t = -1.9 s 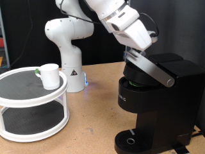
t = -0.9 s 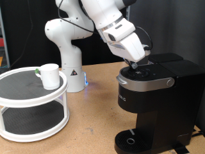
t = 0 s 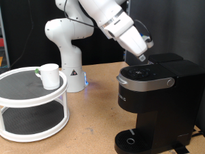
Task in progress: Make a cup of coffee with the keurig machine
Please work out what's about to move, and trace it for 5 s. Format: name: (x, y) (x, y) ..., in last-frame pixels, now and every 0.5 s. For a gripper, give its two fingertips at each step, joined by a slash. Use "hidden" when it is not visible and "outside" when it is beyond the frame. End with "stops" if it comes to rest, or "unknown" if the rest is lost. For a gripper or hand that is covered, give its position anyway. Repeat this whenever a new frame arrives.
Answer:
robot gripper: (143, 60)/(142, 59) (145, 50)/(143, 49) (143, 51)/(141, 49) (140, 52)/(140, 50) (138, 52)/(139, 50) (127, 46)/(128, 44) (119, 42)/(120, 40) (108, 37)/(109, 34) (98, 32)/(99, 30) (87, 28)/(88, 26) (79, 26)/(79, 24)

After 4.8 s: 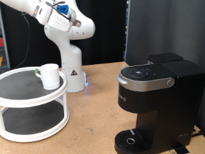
robot gripper: (80, 25)/(80, 23) (77, 27)/(78, 25) (74, 31)/(75, 29) (71, 37)/(71, 34) (69, 38)/(70, 35) (63, 32)/(65, 30) (56, 30)/(58, 28) (51, 32)/(53, 30) (48, 35)/(50, 33) (45, 39)/(48, 37) (42, 38)/(44, 36)

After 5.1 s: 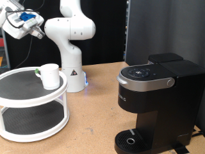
robot gripper: (41, 38)/(44, 35) (36, 35)/(38, 32) (36, 38)/(39, 36) (36, 49)/(39, 47) (36, 59)/(40, 56) (32, 66)/(41, 60) (31, 75)/(45, 65) (33, 77)/(45, 67) (35, 75)/(43, 69) (38, 74)/(41, 70) (37, 72)/(39, 69)

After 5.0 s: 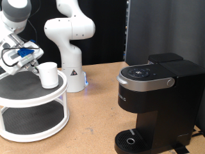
white mug with green-taped handle: (48, 75) (49, 64) (50, 61) (59, 65) (68, 69) (75, 72) (82, 75) (85, 81) (92, 93) (98, 103) (100, 110)
robot gripper: (37, 72)/(39, 69) (37, 63)/(40, 60) (39, 59)/(41, 56) (47, 63)/(49, 60) (56, 67)/(58, 64) (63, 69)/(65, 66) (69, 72)/(72, 69) (73, 78)/(75, 75) (80, 89)/(83, 86) (86, 100)/(88, 96) (88, 106)/(90, 103)

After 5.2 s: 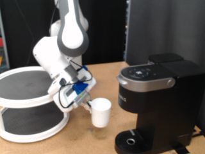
white mug with green-taped handle: (100, 112) (104, 115) (111, 117) (117, 119) (122, 121) (128, 123) (129, 126) (130, 130) stops
robot gripper: (88, 108)/(91, 105) (92, 111)/(95, 107) (99, 113)/(102, 109) (105, 115)/(108, 111) (110, 117)/(113, 113) (115, 119)/(118, 114) (115, 122)/(120, 114) (114, 126)/(122, 113) (107, 123)/(117, 107) (99, 109)/(109, 94) (99, 107)/(108, 91)

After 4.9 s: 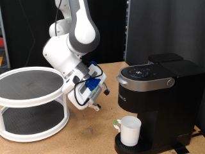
robot gripper: (99, 109)/(108, 94) (101, 97)/(109, 81) (99, 79)/(107, 64) (102, 64)/(110, 49) (105, 49)/(113, 35) (107, 44)/(112, 32) (113, 43)/(111, 35) (121, 41)/(114, 35) (133, 40)/(122, 34) (142, 42)/(130, 36) (148, 48)/(135, 41)

